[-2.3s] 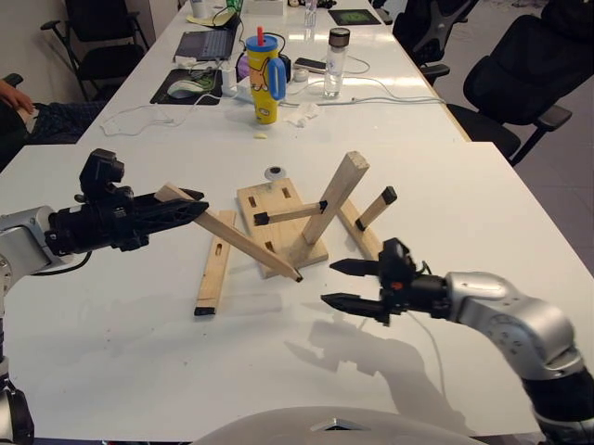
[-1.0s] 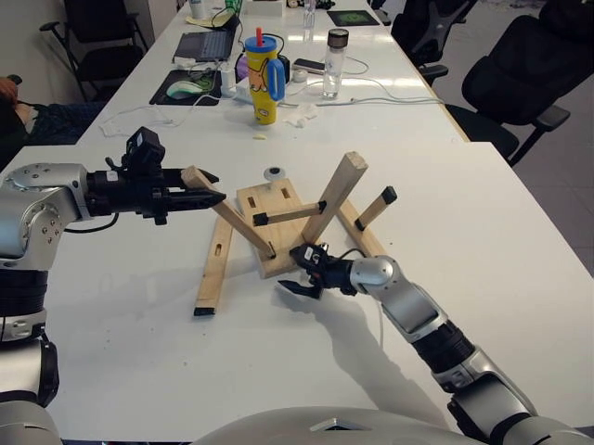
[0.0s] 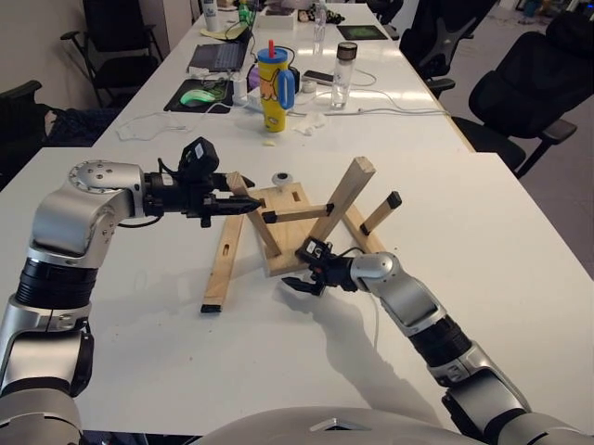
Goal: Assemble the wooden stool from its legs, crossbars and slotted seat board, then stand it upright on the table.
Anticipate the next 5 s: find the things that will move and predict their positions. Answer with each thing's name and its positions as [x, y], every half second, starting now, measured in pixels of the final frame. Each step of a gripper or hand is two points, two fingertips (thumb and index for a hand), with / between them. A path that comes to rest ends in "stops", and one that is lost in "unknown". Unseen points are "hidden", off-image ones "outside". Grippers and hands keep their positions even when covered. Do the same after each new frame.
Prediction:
slotted wooden seat board: [290, 229] [294, 225] [298, 221] [300, 219] [300, 218] [298, 218] [297, 215] [295, 215] [294, 215] [292, 214] [288, 216]
wooden leg: [256, 217] [263, 214] [269, 212] [271, 210] [271, 208] [268, 208] [267, 205] [265, 204] [265, 205] [259, 204] [250, 204]
wooden leg: [341, 203] [346, 200] [350, 198] [353, 197] [352, 196] [350, 194] [354, 191] [351, 190] [350, 190] [347, 193] [338, 198]
black-tipped wooden crossbar: [298, 213] [304, 211] [309, 208] [310, 207] [310, 206] [308, 206] [308, 203] [307, 202] [306, 202] [303, 204] [293, 207]
left gripper: [262, 204]/[255, 184] [272, 202]/[265, 182] [280, 200]/[273, 181] [281, 200]/[275, 180] [280, 199]/[274, 179] [278, 197]/[270, 178] [272, 202]/[262, 178] [299, 118]/[286, 106] [231, 24]/[222, 19] [216, 142]/[208, 144] [196, 173]/[189, 178]
right gripper: [281, 280]/[296, 254] [286, 272]/[300, 250] [290, 248]/[302, 232] [294, 156]/[299, 156] [299, 156]/[302, 163] [306, 219]/[309, 225] [299, 233]/[303, 237] [297, 231]/[300, 236] [292, 228]/[295, 233] [282, 226]/[285, 231] [341, 202]/[343, 208]
human hand: outside outside outside outside outside [70, 107]/[77, 113] [56, 98]/[63, 105] [40, 99]/[46, 106] [50, 104]/[57, 112] [55, 101]/[63, 109] [55, 101]/[63, 108]

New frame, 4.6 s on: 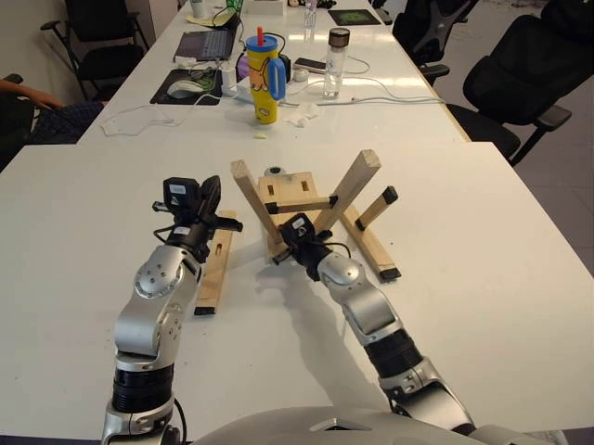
slotted wooden seat board: [291, 214] [287, 216] [282, 217] [278, 216] [274, 223] [265, 245] [267, 254] [273, 252] [281, 250] [289, 247] [289, 244]
wooden leg: [258, 204] [248, 205] [238, 203] [232, 199] [221, 199] [197, 198] [200, 199] [211, 195] [224, 185] [235, 173] [236, 172]
wooden leg: [346, 194] [336, 199] [325, 201] [317, 199] [299, 213] [244, 248] [225, 259] [227, 253] [260, 215] [307, 160] [307, 159]
black-tipped wooden crossbar: [302, 205] [291, 207] [281, 207] [275, 205] [260, 210] [221, 225] [213, 227] [220, 221] [244, 201] [273, 174] [272, 171]
wooden leg: [215, 261] [215, 261] [215, 261] [215, 261] [209, 262] [192, 261] stops
left gripper: [217, 176]/[209, 180] [191, 172]/[184, 177] [187, 169]/[182, 174] [193, 172]/[187, 176] [185, 210]/[179, 210] [207, 277]/[203, 274] [218, 294]/[213, 291] [235, 299]/[231, 295] [252, 271]/[249, 267] [265, 224]/[262, 220] [270, 224]/[265, 218]
right gripper: [279, 226]/[283, 231] [357, 195]/[359, 202] [375, 179]/[375, 187] [335, 171]/[334, 179] [313, 172]/[313, 180] [243, 215]/[248, 222] [313, 237]/[317, 238] [317, 247]/[321, 246] [304, 260]/[307, 260] [276, 269]/[279, 272] [286, 262]/[293, 263]

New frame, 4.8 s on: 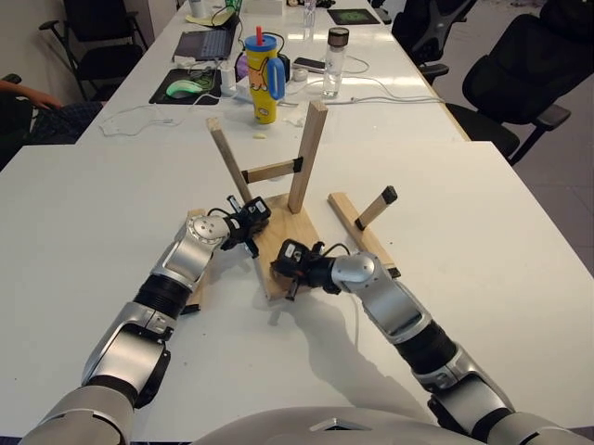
wooden leg: [362, 235] [362, 235] [362, 235] [362, 230] [367, 191] [380, 122] [347, 158] [316, 192] [282, 205] [227, 194] [234, 214]
black-tipped wooden crossbar: [376, 209] [376, 209] [376, 209] [377, 204] [398, 170] [457, 105] [420, 129] [383, 153] [335, 169] [275, 164] [279, 190]
left gripper: [268, 222]/[265, 218] [274, 228]/[266, 218] [279, 234]/[267, 219] [281, 234]/[267, 216] [278, 203]/[264, 185] [280, 154]/[265, 140] [291, 146]/[279, 137] [295, 146]/[285, 141] [259, 170]/[255, 161] [208, 165]/[203, 155] [221, 191]/[215, 177]
right gripper: [271, 264]/[274, 268] [308, 258]/[321, 255] [344, 252]/[368, 242] [356, 247]/[381, 233] [366, 210]/[386, 203] [384, 162]/[400, 155] [362, 199]/[374, 184] [345, 230]/[351, 210] [340, 248]/[339, 227] [322, 292]/[323, 261] [319, 285]/[322, 256]
human hand: [55, 101]/[62, 108] [55, 101]/[63, 108] [56, 100]/[64, 108] [56, 100]/[64, 108] [56, 100]/[64, 108] [54, 100]/[63, 107] [48, 101]/[57, 103] [45, 99]/[55, 101] [52, 91]/[63, 102] [29, 91]/[44, 98] [19, 84]/[29, 88]

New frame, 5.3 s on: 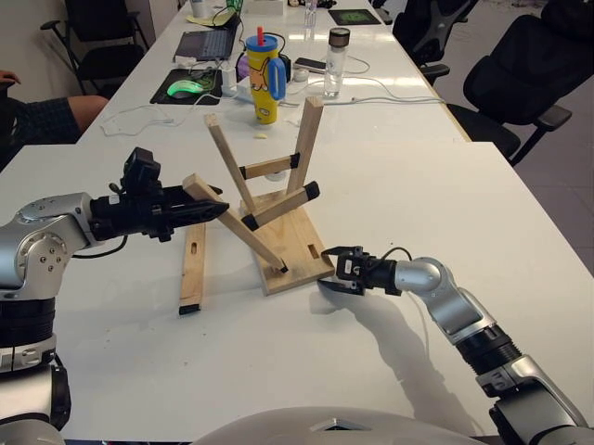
slotted wooden seat board: [286, 240] [284, 241] [284, 241] [284, 242] [282, 240] [278, 235] [273, 233] [268, 234] [261, 237] stops
wooden leg: [232, 167] [232, 167] [232, 168] [235, 171] [235, 168] [234, 163] [234, 160] [229, 161] [228, 161] [227, 159] [226, 157]
wooden leg: [238, 225] [228, 222] [239, 228] [250, 236] [246, 236] [237, 231] [228, 226] [219, 227] [204, 227] [198, 227] [196, 227]
black-tipped wooden crossbar: [281, 206] [272, 206] [288, 221] [296, 229] [292, 231] [284, 229] [276, 228] [268, 229] [254, 233] [250, 234] [249, 234]
wooden leg: [193, 261] [193, 261] [193, 261] [195, 261] [194, 262] [193, 262] [193, 262] [192, 263] [171, 254] [265, 182] [388, 95]
left gripper: [229, 206]/[223, 191] [221, 203]/[214, 187] [240, 218]/[235, 196] [256, 231]/[251, 206] [228, 243]/[215, 218] [207, 243]/[183, 222] [211, 263]/[173, 259] [204, 276]/[179, 275] [182, 268]/[160, 268] [258, 217]/[233, 208] [359, 157]/[329, 134]
right gripper: [317, 281]/[321, 253] [316, 283]/[320, 255] [316, 284]/[319, 256] [315, 285]/[318, 257] [304, 284]/[310, 256] [290, 280]/[300, 254] [282, 277]/[294, 253] [275, 279]/[287, 255] [274, 284]/[286, 260] [320, 253]/[329, 234] [377, 212]/[381, 200]
human hand: [12, 80]/[20, 82] [6, 80]/[13, 83] [4, 82]/[9, 85] [7, 86]/[15, 89] [5, 88]/[12, 92] [4, 90]/[10, 94] [4, 90]/[10, 94] [3, 93]/[9, 97] [8, 90]/[15, 94] [6, 86]/[13, 90] [2, 82]/[7, 86]

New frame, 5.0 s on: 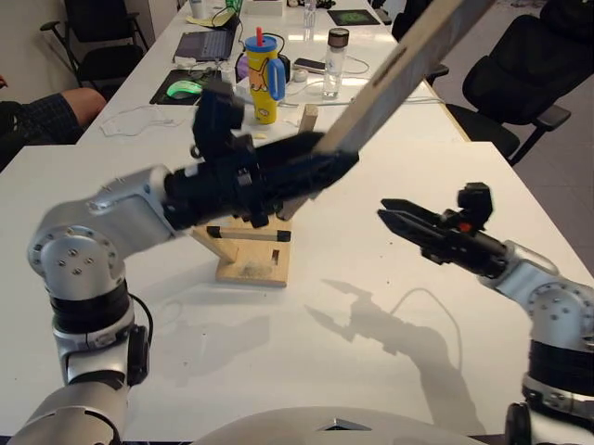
wooden leg: [388, 95] [382, 186] [379, 243] [376, 244] [361, 234] [340, 221] [324, 221] [320, 222] [314, 223] [306, 225] [293, 225]
left gripper: [359, 157]/[329, 134] [350, 235]/[327, 212] [344, 284]/[326, 260] [333, 289]/[316, 264] [299, 290]/[286, 267] [274, 290]/[262, 268] [274, 290]/[264, 268] [277, 290]/[265, 268] [278, 290]/[266, 268] stops
right gripper: [377, 212]/[381, 200] [433, 195]/[402, 187] [447, 191]/[408, 186] [406, 207]/[393, 201] [375, 211]/[377, 200] [348, 204]/[352, 190] [328, 208]/[331, 191] [322, 215]/[324, 195] [312, 220]/[314, 198] [301, 225]/[302, 201] [281, 225]/[284, 202]
human hand: [2, 82]/[7, 86] [1, 82]/[6, 86] [0, 82]/[5, 86] [0, 82]/[5, 86] outside outside [1, 82]/[6, 86] [1, 82]/[6, 86] outside outside [2, 94]/[7, 97]

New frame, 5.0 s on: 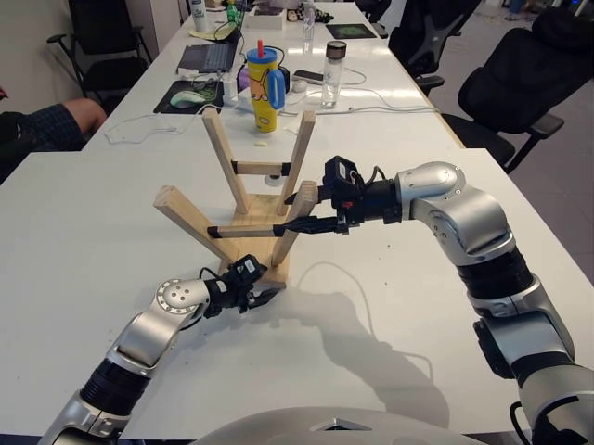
slotted wooden seat board: [260, 238] [258, 234] [268, 221] [270, 221] [271, 221] [271, 221] [271, 220] [269, 220] [279, 216] stops
wooden leg: [226, 161] [228, 159] [252, 145] [254, 146] [255, 146] [255, 146] [255, 145] [249, 143] [245, 142] stops
wooden leg: [295, 164] [294, 162] [316, 154] [317, 155] [319, 156] [319, 156] [319, 155] [315, 150] [313, 141] stops
black-tipped wooden crossbar: [261, 168] [261, 165] [283, 154] [285, 155] [286, 155] [286, 155] [286, 154] [281, 152] [280, 147] stops
wooden leg: [198, 228] [197, 219] [210, 196] [211, 196] [213, 196] [213, 196] [213, 195] [212, 195] [234, 202] stops
black-tipped wooden crossbar: [248, 231] [245, 223] [250, 207] [251, 207] [252, 207] [252, 207] [252, 206] [254, 206] [278, 204] stops
wooden leg: [293, 225] [287, 220] [291, 210] [292, 210] [293, 210] [293, 210] [293, 209] [295, 206] [323, 196] [328, 194] [328, 194]
left gripper: [281, 288]/[268, 268] [276, 281]/[264, 261] [283, 263]/[267, 247] [285, 263]/[269, 246] [286, 262]/[271, 245] [286, 261]/[271, 245] [287, 260]/[272, 244] [283, 265]/[268, 247] [280, 276]/[261, 259] [235, 204]/[223, 201] [202, 148]/[195, 155]
right gripper: [281, 225]/[284, 202] [272, 218]/[277, 195] [311, 254]/[318, 232] [311, 42]/[320, 39] [281, 73]/[285, 79] [259, 110]/[261, 117] [308, 228]/[311, 231] [283, 221]/[287, 219] [295, 229]/[298, 227] [329, 180]/[331, 184] [351, 140]/[351, 147]
human hand: [2, 94]/[7, 97] [5, 96]/[11, 101] [6, 92]/[13, 95] [9, 93]/[16, 96] [12, 92]/[20, 96] [12, 93]/[20, 97] [12, 90]/[19, 94] [5, 89]/[11, 93] [1, 83]/[6, 88] outside outside

